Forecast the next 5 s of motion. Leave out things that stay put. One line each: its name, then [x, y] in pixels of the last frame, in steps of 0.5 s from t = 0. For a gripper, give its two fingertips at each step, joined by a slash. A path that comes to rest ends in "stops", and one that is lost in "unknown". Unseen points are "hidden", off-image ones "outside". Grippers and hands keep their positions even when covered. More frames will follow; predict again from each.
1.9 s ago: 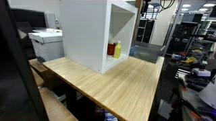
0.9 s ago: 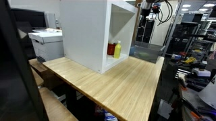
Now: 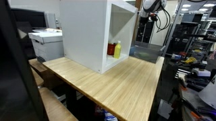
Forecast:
gripper: [140, 33]/[140, 36] [139, 36]/[140, 39] [137, 37]/[139, 41] [134, 39]/[138, 43] [132, 41]/[136, 45] [131, 41]/[135, 45] [132, 44]/[136, 47] [132, 45]/[136, 49] [132, 48]/[136, 51] [133, 50]/[135, 52] [133, 50]/[134, 50]

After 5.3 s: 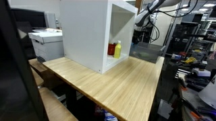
blue cup: [133, 46] [135, 40] [137, 34] [137, 28] [137, 21] [137, 13] [132, 3] hidden hidden hidden hidden
gripper: [133, 46]/[134, 47] [134, 40]/[135, 41] [137, 35]/[137, 36] [137, 27]/[137, 28] [137, 22]/[138, 23] [136, 13]/[136, 14] [132, 4]/[132, 5] outside outside outside outside

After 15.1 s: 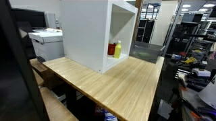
gripper: outside outside outside [136, 2]/[137, 4] [138, 10]/[139, 12] [139, 18]/[140, 21] [139, 24]/[140, 27] [139, 28]/[140, 32] [141, 32]/[142, 36] [143, 35]/[145, 38] [145, 38]/[146, 41]

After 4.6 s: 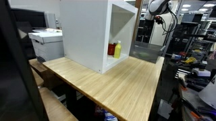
gripper: [143, 36]/[145, 39] [145, 39]/[146, 42] [146, 41]/[147, 44] [144, 42]/[147, 45] [144, 43]/[147, 47] [144, 45]/[148, 49] [145, 48]/[149, 51] [144, 50]/[148, 53] [142, 51]/[147, 54] [141, 51]/[145, 54] [140, 52]/[144, 55]

